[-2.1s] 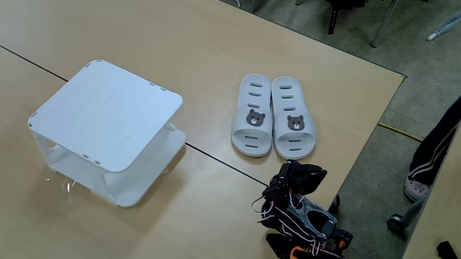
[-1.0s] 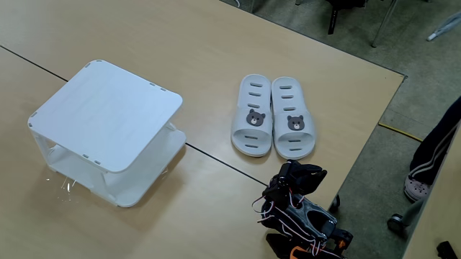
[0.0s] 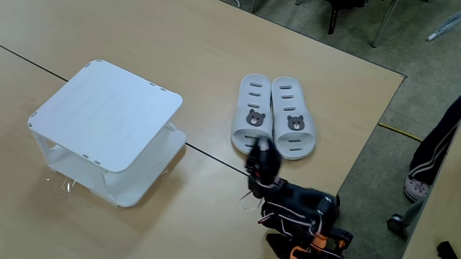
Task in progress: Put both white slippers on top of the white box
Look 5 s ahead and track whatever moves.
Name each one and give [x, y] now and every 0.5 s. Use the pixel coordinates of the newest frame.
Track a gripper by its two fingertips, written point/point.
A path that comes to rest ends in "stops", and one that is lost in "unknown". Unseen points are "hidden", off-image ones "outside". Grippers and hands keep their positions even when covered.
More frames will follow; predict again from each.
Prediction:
white slipper with bear: [252, 116] [252, 116] [252, 116] [252, 116] [252, 116] [253, 115] [252, 109] [251, 76] [244, 34] [184, 51] [108, 97]
black robot gripper: [259, 137]/[267, 137] [217, 134]/[214, 138] [241, 135]/[246, 144] [248, 124]/[254, 140] [251, 111]/[256, 134] [254, 105]/[258, 125] [257, 98]/[259, 112] [258, 65]/[259, 76] [251, 22]/[252, 32] [194, 38]/[196, 47] [122, 81]/[126, 90]

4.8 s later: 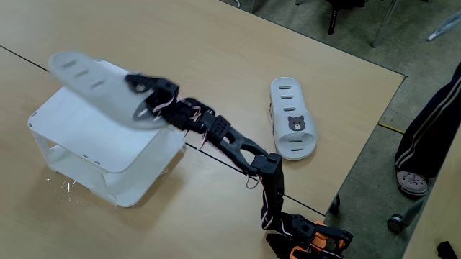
white slipper with bear: [112, 91] [102, 105] [96, 112] [91, 118] [91, 122] stops
black robot gripper: [125, 77]/[130, 86] [117, 88]/[121, 96] [107, 95]/[110, 103] [99, 101]/[102, 110] [95, 109]/[102, 123] [99, 114]/[108, 132] [116, 114]/[121, 134] [166, 119]/[166, 140] [191, 131]/[190, 137] [205, 147]/[205, 152] [269, 140]/[269, 149]

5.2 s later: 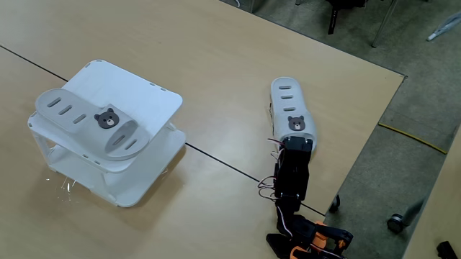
white slipper with bear: [293, 119] [293, 119] [293, 119] [292, 118] [292, 108] [298, 81] [299, 45] [269, 45] [221, 59] [173, 74] [132, 87]
black robot gripper: [295, 137]/[295, 147] [297, 130]/[296, 143] [299, 117]/[297, 134] [296, 111]/[295, 127] [293, 98]/[294, 109] [299, 65]/[299, 76] [301, 32]/[300, 43] [266, 32]/[268, 42] [219, 45]/[221, 55] [171, 59]/[175, 68] [131, 72]/[135, 80]

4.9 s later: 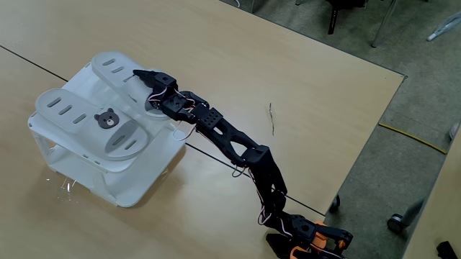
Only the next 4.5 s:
white slipper with bear: [135, 86] [123, 91] [120, 93] [122, 95] stops
black robot gripper: [133, 70]/[138, 78] [121, 77]/[125, 86] [118, 78]/[122, 88] [118, 82]/[126, 98] [128, 87]/[136, 108] [145, 94]/[150, 115] [164, 99]/[166, 118] [203, 103]/[204, 108] [280, 131]/[286, 132] [316, 163]/[322, 166]

